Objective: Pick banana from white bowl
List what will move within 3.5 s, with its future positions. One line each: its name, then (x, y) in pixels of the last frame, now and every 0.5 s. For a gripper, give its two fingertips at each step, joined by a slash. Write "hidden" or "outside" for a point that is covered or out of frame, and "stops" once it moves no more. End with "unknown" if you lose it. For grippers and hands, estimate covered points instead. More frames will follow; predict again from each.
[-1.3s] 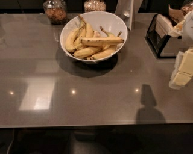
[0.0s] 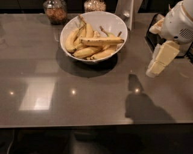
robot gripper with cream fingers: (150, 75)/(150, 30) (136, 69)/(138, 30) (121, 62)/(125, 29) (113, 59)/(118, 30) (106, 55)/(110, 32) (101, 52)/(104, 34) (100, 49)/(102, 40) (102, 47)/(103, 38)

